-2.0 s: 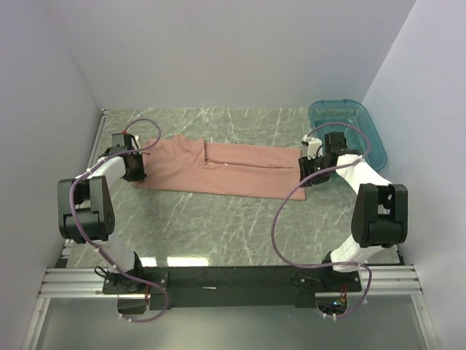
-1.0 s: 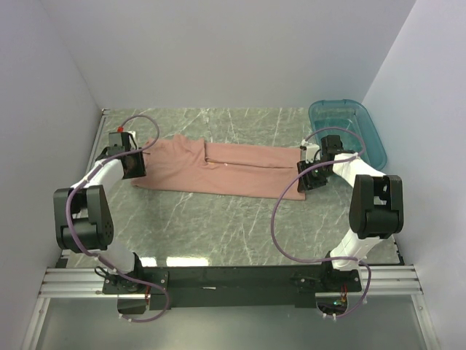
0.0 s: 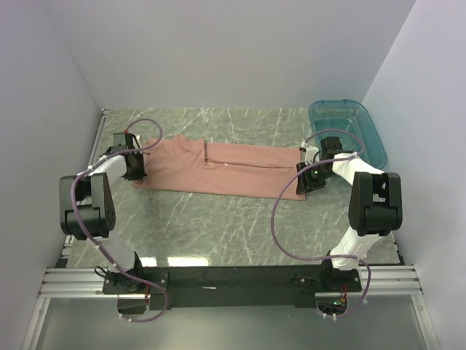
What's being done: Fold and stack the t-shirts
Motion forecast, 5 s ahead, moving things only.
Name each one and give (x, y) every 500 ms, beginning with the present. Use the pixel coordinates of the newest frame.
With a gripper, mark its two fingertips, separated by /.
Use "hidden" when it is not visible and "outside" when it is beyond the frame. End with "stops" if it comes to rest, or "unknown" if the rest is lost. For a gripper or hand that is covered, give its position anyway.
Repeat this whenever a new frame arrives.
pink t-shirt: (218, 168) (218, 168) (218, 168) (220, 172) (222, 179) (223, 182) (223, 182) (224, 184) (225, 191) (225, 196) (225, 196)
robot's left gripper: (142, 178)/(142, 178) (141, 176)/(141, 176) (140, 175)/(140, 175) (138, 176)/(138, 176) (139, 183)/(139, 183) (140, 183)/(140, 183) (140, 183)/(140, 183) (138, 183)/(138, 183) (137, 185)/(137, 185) (130, 185)/(139, 184) (142, 162)/(153, 159)
robot's right gripper: (297, 193)/(304, 191) (298, 193)/(304, 192) (301, 192)/(301, 192) (305, 190)/(305, 190) (307, 209)/(307, 209) (306, 208)/(311, 207) (307, 208)/(307, 208) (312, 204)/(312, 204) (314, 220)/(314, 220) (316, 224)/(319, 221) (307, 198)/(311, 195)

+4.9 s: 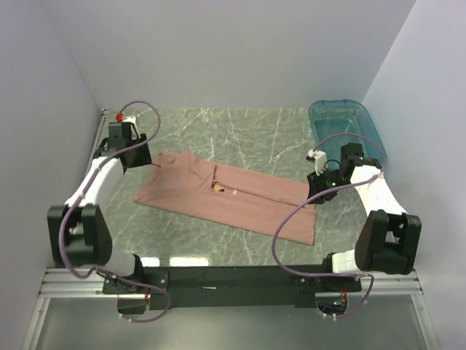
pink t-shirt: (225, 196) (225, 196) (225, 196) (216, 192) (209, 188) stops
robot's left gripper: (138, 162)/(150, 160) (157, 153)/(164, 151) (163, 153)/(168, 151) (159, 154)/(159, 154) (132, 144)/(140, 139) (136, 163)/(152, 155) (137, 177)/(152, 170) (120, 180)/(135, 174) (127, 190)/(136, 188) (125, 192)/(135, 190) (122, 191)/(132, 188)
robot's right gripper: (307, 202)/(312, 199) (306, 185)/(311, 183) (307, 186)/(312, 183) (307, 183)/(312, 181) (290, 180)/(294, 177) (282, 192)/(285, 187) (257, 182)/(260, 177) (288, 195)/(292, 191) (293, 203)/(298, 199) (294, 202)/(298, 199) (296, 205)/(300, 202)

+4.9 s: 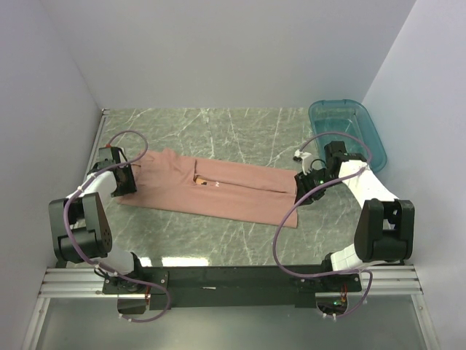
robot's left gripper: (123, 193)/(133, 191) (110, 174)/(129, 168) (118, 173)/(137, 168) (118, 173)/(136, 168) (122, 180)/(136, 177) (125, 190)/(139, 188) (127, 187)/(137, 187) (129, 192)/(136, 192) (131, 192)/(132, 192) (130, 190)/(130, 190) (125, 185)/(125, 185)
robot's right gripper: (295, 204)/(300, 201) (294, 217)/(299, 213) (293, 221)/(299, 218) (292, 219)/(294, 218) (294, 217)/(294, 217) (295, 220)/(295, 220) (295, 220)/(295, 220) (295, 220)/(295, 220) (295, 220)/(295, 220) (299, 219)/(299, 219) (301, 224)/(301, 224)

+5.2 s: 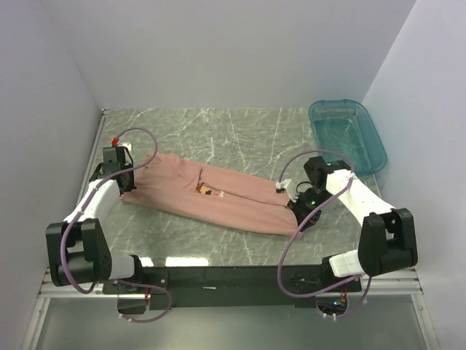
pink t-shirt: (210, 195) (210, 200) (210, 203) (211, 204) (211, 204) (215, 195) (218, 189) stops
robot's left gripper: (126, 186)/(126, 186) (126, 188)/(126, 188) (109, 180)/(123, 178) (113, 169)/(129, 165) (115, 173)/(131, 169) (116, 172)/(133, 168) (131, 165)/(141, 161) (155, 160)/(163, 158) (164, 157)/(171, 155) (154, 160)/(166, 156) (132, 198)/(143, 181)
robot's right gripper: (300, 230)/(300, 230) (296, 240)/(296, 240) (301, 233)/(304, 226) (291, 202)/(296, 196) (293, 204)/(297, 199) (294, 179)/(294, 179) (297, 166)/(300, 164) (280, 161)/(284, 158) (275, 166)/(279, 163) (274, 168)/(278, 165) (257, 168)/(259, 162)

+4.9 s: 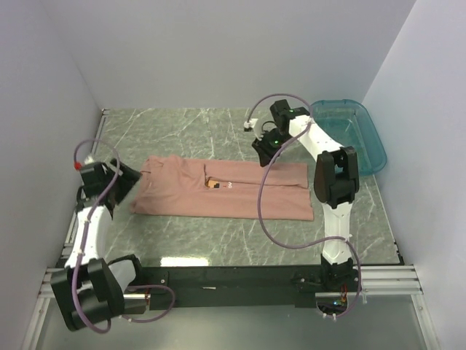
pink t-shirt: (220, 188) (220, 188) (220, 188) (220, 188) (222, 186) (234, 172) (240, 166) (238, 164) (234, 161) (228, 160) (221, 173)
robot's left gripper: (128, 189)/(140, 174) (135, 213)/(142, 195) (138, 217)/(144, 199) (141, 217)/(147, 199) (143, 215)/(149, 197) (143, 213)/(149, 196) (159, 191)/(164, 177) (170, 174)/(172, 170) (154, 155)/(154, 155) (153, 148)/(153, 148) (150, 147)/(150, 147)
robot's right gripper: (261, 166)/(263, 161) (227, 159)/(230, 153) (220, 168)/(225, 163) (221, 165)/(227, 159) (223, 166)/(223, 165) (232, 146)/(232, 146) (244, 139)/(255, 136) (260, 178)/(267, 167) (275, 208)/(280, 195) (266, 211)/(270, 199) (266, 209)/(266, 209)

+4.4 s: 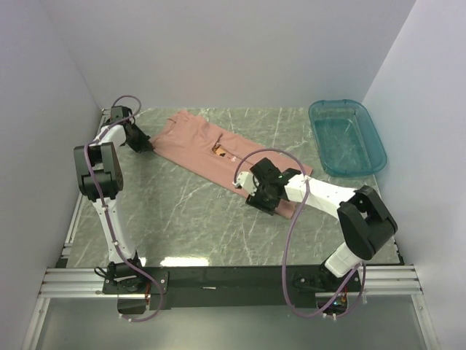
pink t-shirt: (229, 158) (222, 172) (215, 185) (212, 190) (212, 190) (215, 190) (222, 190) (229, 192) stops
robot's left gripper: (153, 148)/(153, 148) (150, 147)/(150, 147) (150, 145)/(150, 145) (128, 131)/(137, 123) (145, 163)/(154, 153) (143, 174)/(151, 164) (163, 179)/(171, 170) (178, 151)/(188, 144) (160, 162)/(167, 155) stops
robot's right gripper: (266, 211)/(271, 198) (267, 208)/(267, 208) (224, 249)/(224, 248) (242, 186)/(246, 179) (254, 188)/(259, 186) (245, 189)/(247, 189) (254, 187)/(254, 187) (272, 191)/(275, 190) (252, 158)/(257, 159) (237, 153)/(242, 155) (239, 156)/(239, 156)

